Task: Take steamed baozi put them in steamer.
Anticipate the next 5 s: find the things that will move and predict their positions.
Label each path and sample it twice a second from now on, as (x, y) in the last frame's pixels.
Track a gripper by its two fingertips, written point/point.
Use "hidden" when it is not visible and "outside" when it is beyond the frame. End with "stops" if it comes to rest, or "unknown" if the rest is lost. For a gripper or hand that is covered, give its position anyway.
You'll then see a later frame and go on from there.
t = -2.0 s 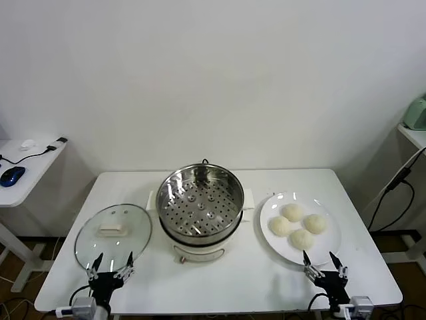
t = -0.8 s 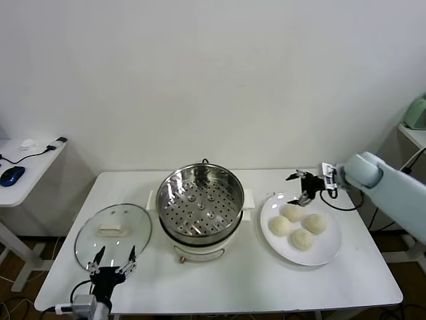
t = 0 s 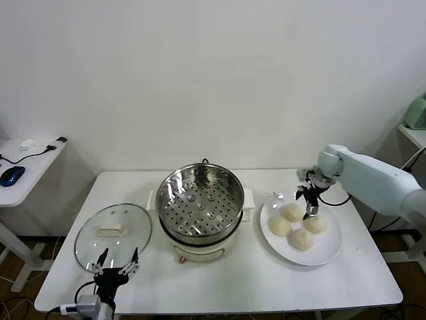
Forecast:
white baozi: (293, 213) (292, 211) (292, 202) (246, 158) (208, 182) (201, 189) stops
robot's left gripper: (107, 248)/(136, 247) (109, 250)/(138, 249) (110, 252)/(139, 251) (114, 249)/(143, 248) (115, 249)/(144, 248) (115, 249)/(144, 248) (116, 250)/(145, 249) (117, 250)/(146, 249) (117, 248)/(146, 247) (115, 252)/(144, 250) (114, 253)/(143, 251)
robot's right gripper: (298, 200)/(304, 221) (292, 203)/(295, 221) (288, 191)/(293, 207) (234, 153)/(247, 168) (199, 180)/(219, 186) (191, 187)/(211, 190) (189, 186)/(212, 190) (205, 166)/(229, 176) (281, 176)/(295, 198) (289, 207)/(295, 230) (282, 213)/(286, 235)

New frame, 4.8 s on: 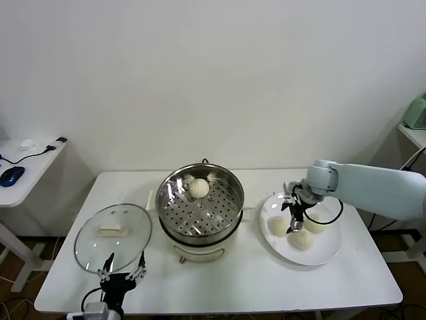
white baozi: (280, 226) (279, 225) (280, 207) (243, 165) (190, 185) (182, 199) (178, 205) stops
robot's right gripper: (284, 211)/(288, 234) (281, 216)/(283, 234) (281, 196)/(284, 214) (239, 156)/(242, 176) (190, 177)/(193, 198) (180, 194)/(181, 215) (186, 185)/(188, 208) (271, 183)/(279, 207) (311, 217)/(320, 241) (305, 223)/(311, 246) (302, 228)/(307, 248)

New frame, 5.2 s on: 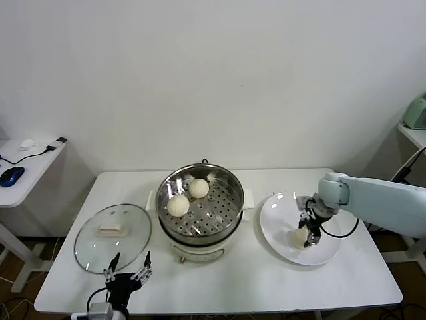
white baozi: (302, 238) (299, 221) (250, 205) (214, 206) (202, 223) (199, 225) stops
white baozi: (315, 223) (315, 223) (315, 223) (315, 223) (315, 223) (315, 223) (315, 223) (315, 223) (315, 223) (315, 223) (308, 207)
robot's right gripper: (301, 230)/(306, 247) (297, 210)/(303, 226) (240, 162)/(254, 176) (202, 207)/(222, 212) (188, 224)/(209, 226) (199, 209)/(227, 213) (281, 161)/(301, 179) (318, 191)/(328, 213) (320, 209)/(326, 231) (316, 215)/(321, 232) (313, 200)/(318, 216)

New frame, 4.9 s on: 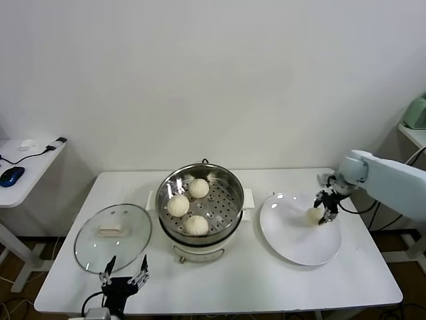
white baozi: (316, 216) (278, 171) (228, 185) (223, 201) stops
robot's left gripper: (116, 256)/(145, 255) (119, 250)/(148, 249) (120, 249)/(150, 248) (120, 249)/(150, 247) (119, 249)/(149, 247) (119, 248)/(149, 246) (116, 241)/(146, 241) (111, 232)/(142, 234) (102, 224)/(133, 230) (86, 225)/(109, 237) (90, 225)/(103, 238)
robot's right gripper: (316, 208)/(320, 224) (277, 163)/(282, 181) (231, 178)/(235, 196) (226, 192)/(228, 210) (225, 191)/(228, 214) (217, 168)/(218, 191) (245, 116)/(232, 136) (288, 135)/(267, 147) (323, 207)/(300, 210) (329, 231)/(304, 232) (331, 238)/(307, 238)

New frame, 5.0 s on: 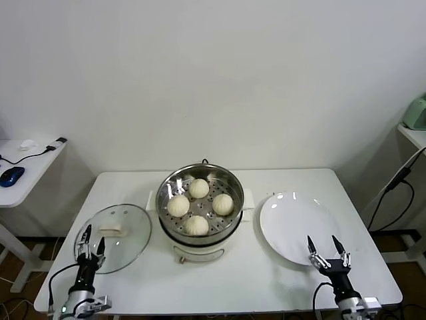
glass lid with white handle: (113, 238) (113, 238) (113, 238) (113, 239) (103, 230) (111, 201) (144, 193) (187, 197) (200, 200) stops
robot's left gripper: (90, 225)/(103, 238) (97, 216)/(107, 229) (101, 214)/(108, 225) (106, 219)/(108, 223) (99, 214)/(99, 215) (82, 180)/(83, 181) (132, 166)/(133, 168) (176, 172)/(177, 174) (195, 173)/(195, 175) (194, 177)/(194, 179) (192, 178)/(193, 180)

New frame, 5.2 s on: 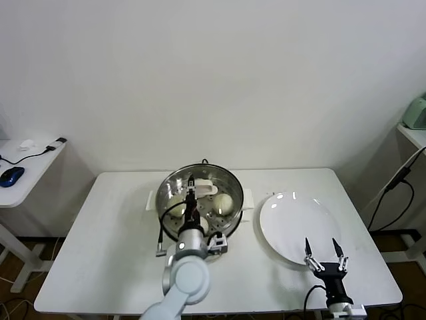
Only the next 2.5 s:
robot's left gripper: (192, 176)/(193, 182) (190, 172)/(195, 189) (159, 163)/(178, 181) (105, 185)/(136, 193) (96, 216)/(123, 216) (92, 223)/(120, 221)

